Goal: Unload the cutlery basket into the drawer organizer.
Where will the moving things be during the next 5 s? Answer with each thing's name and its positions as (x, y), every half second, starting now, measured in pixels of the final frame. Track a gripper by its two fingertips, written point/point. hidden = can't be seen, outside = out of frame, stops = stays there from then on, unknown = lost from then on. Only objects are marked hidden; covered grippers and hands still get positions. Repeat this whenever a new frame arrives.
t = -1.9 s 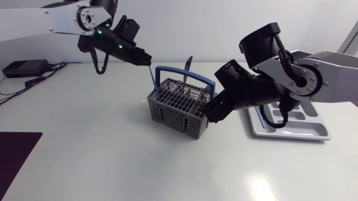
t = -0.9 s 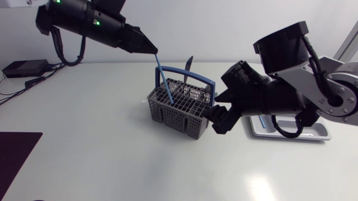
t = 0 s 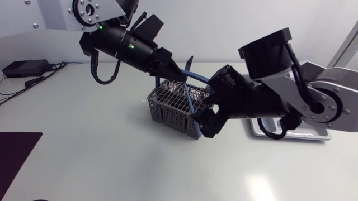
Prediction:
blue chopstick: (192, 108) (195, 104) (197, 103) (200, 101) (221, 95) (262, 95) (261, 107) (259, 113) stops
green plastic spoon: hidden hidden hidden hidden (206, 108) (206, 108) (206, 108) (206, 108) (206, 108) (206, 108) (198, 115)
robot's left gripper: (185, 84)/(188, 85) (188, 81)/(190, 80) (191, 78)/(194, 77) (192, 78)/(195, 78) (174, 45)/(192, 38) (151, 51)/(172, 58) (145, 76)/(164, 89) (142, 93)/(159, 107) (139, 101)/(155, 116) (135, 107)/(151, 121) (132, 107)/(147, 119)
robot's right gripper: (190, 118)/(204, 103) (193, 115)/(202, 106) (197, 114)/(199, 112) (200, 112)/(201, 112) (226, 111)/(227, 110) (266, 109)/(266, 109) (258, 111)/(258, 111) (256, 112)/(261, 112) (229, 93)/(240, 89) (215, 91)/(225, 88) (206, 104)/(217, 100)

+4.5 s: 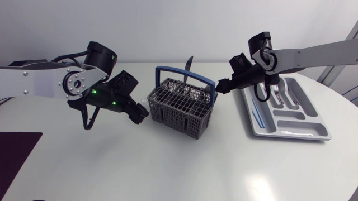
grey cutlery basket with blue handle: (181, 105) (177, 108) (173, 111) (172, 113) (178, 110) stops
metal table knife: (185, 81) (184, 85) (182, 89) (185, 92) (198, 93) (198, 93) (198, 93) (198, 93) (198, 93) (198, 92) (203, 87)
green plastic spoon: (206, 108) (198, 115) (190, 123) (184, 129) stops
robot's left gripper: (135, 107)/(151, 121) (132, 107)/(147, 119) (124, 104)/(140, 115) (138, 93)/(153, 104) (150, 82)/(164, 91) (142, 61)/(159, 76) (150, 54)/(170, 73) (136, 59)/(156, 79) (130, 59)/(152, 78) (143, 65)/(161, 84) (151, 69)/(164, 88)
robot's right gripper: (215, 91)/(225, 88) (206, 104)/(217, 100) (195, 117)/(206, 110) (196, 124)/(207, 117) (193, 130)/(204, 122) (214, 109)/(226, 103) (205, 97)/(219, 91) (194, 94)/(205, 90) (196, 91)/(199, 90) (197, 90)/(198, 90) (203, 83)/(203, 83)

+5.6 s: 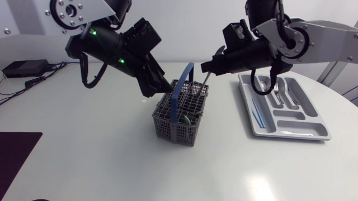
metal table knife: (209, 72) (211, 70) (213, 68) (246, 73) (287, 78) (316, 81) (324, 76) (321, 79) (314, 85) (308, 90) (304, 96)
robot's left gripper: (164, 79)/(174, 100) (173, 89)/(182, 112) (178, 93)/(186, 119) (180, 95)/(188, 121) (184, 95)/(192, 124) (186, 99)/(193, 128) (188, 100)/(195, 132) (188, 104)/(194, 136) (183, 107)/(188, 141) (181, 106)/(187, 139) (181, 104)/(187, 138)
robot's right gripper: (208, 69)/(208, 69) (212, 64)/(212, 64) (209, 62)/(209, 62) (236, 54)/(236, 54) (292, 65)/(292, 65) (314, 75)/(314, 75) (322, 68)/(322, 68) (320, 73)/(320, 73) (314, 84)/(314, 84) (304, 85)/(304, 85) (298, 90)/(299, 90)

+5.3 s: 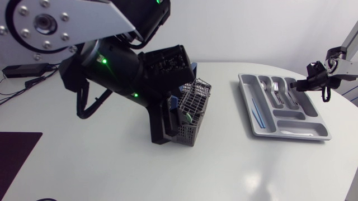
green plastic spoon: (187, 127) (187, 127) (187, 127) hidden hidden hidden hidden hidden hidden hidden (187, 116)
robot's left gripper: (180, 100)/(186, 135) (172, 104)/(179, 140) (181, 108)/(182, 146) (189, 117)/(178, 148) (196, 108)/(183, 131) (191, 114)/(184, 125) (188, 117)/(184, 123) (186, 119)/(184, 121) (186, 115)/(185, 118) (189, 112)/(187, 115) (189, 102)/(187, 106)
robot's right gripper: (296, 90)/(302, 90) (281, 70)/(296, 67) (238, 98)/(250, 87) (229, 120)/(239, 105) (231, 130)/(241, 114) (226, 135)/(236, 117) (206, 132)/(216, 116) (201, 136)/(211, 120) (198, 132)/(208, 117) stops

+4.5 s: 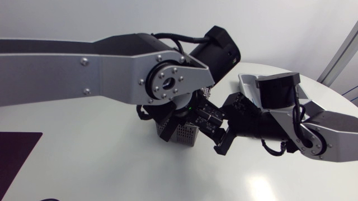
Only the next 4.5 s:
green plastic spoon: hidden (187, 116) (192, 107) (214, 94) (229, 97) (232, 95) (231, 99) (233, 103) (248, 109) (274, 115)
robot's left gripper: (189, 112)/(187, 115) (189, 102)/(187, 106) (192, 94)/(190, 98) (207, 92)/(208, 96) (213, 95)/(216, 97) (214, 92)/(217, 94) (215, 95)/(218, 97) (212, 96)/(220, 100) (197, 74)/(219, 88) (195, 81)/(209, 104)
robot's right gripper: (199, 130)/(209, 116) (198, 130)/(208, 115) (204, 124)/(216, 108) (234, 118)/(252, 100) (228, 107)/(246, 90) (221, 108)/(235, 93) (223, 105)/(230, 97) (226, 103)/(228, 101) (244, 110)/(246, 108) (269, 119)/(270, 118)

